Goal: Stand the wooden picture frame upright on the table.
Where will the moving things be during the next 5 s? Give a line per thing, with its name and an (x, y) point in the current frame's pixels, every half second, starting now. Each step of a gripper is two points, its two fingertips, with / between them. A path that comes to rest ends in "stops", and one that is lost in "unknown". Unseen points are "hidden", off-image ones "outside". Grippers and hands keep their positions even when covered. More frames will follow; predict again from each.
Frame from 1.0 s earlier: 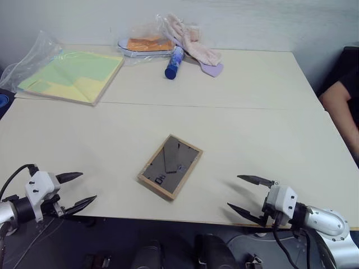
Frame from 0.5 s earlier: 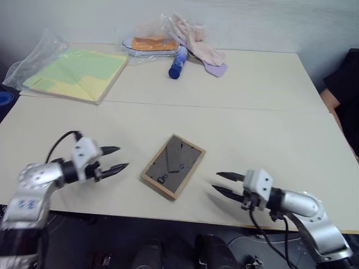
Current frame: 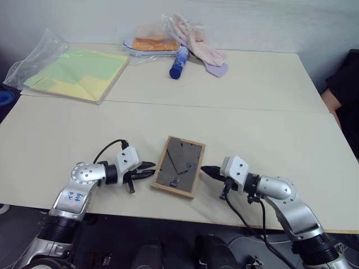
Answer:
wooden picture frame: (179, 166) (183, 166) (185, 165) (190, 162) (184, 165) (185, 164) (187, 161) (185, 151) (191, 150) (190, 152) (189, 155)
left gripper: (156, 164)/(155, 171) (150, 168)/(154, 176) (166, 179)/(169, 178) (172, 174)/(177, 172) (169, 179)/(174, 178) (173, 180)/(179, 178) (178, 178)/(182, 175) (173, 172)/(176, 169) (177, 171)/(180, 169) (175, 171)/(179, 169) (173, 170)/(177, 167)
right gripper: (200, 168)/(201, 169) (211, 166)/(211, 168) (208, 175)/(208, 177) (210, 170)/(211, 172) (206, 173)/(207, 175) (205, 178)/(206, 179) (206, 178)/(206, 180) (225, 159)/(221, 170) (195, 136)/(184, 156) (201, 137)/(191, 161) (209, 135)/(204, 162)

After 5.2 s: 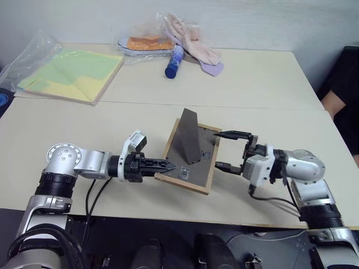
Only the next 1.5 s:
wooden picture frame: (189, 156) (198, 149) (207, 137) (213, 132)
left gripper: (173, 170)/(176, 166) (164, 161)/(169, 166) (151, 148)/(157, 164) (146, 145)/(152, 168)
right gripper: (213, 134)/(209, 163) (210, 140)/(208, 160) (212, 144)/(210, 155) (214, 147)/(211, 152)

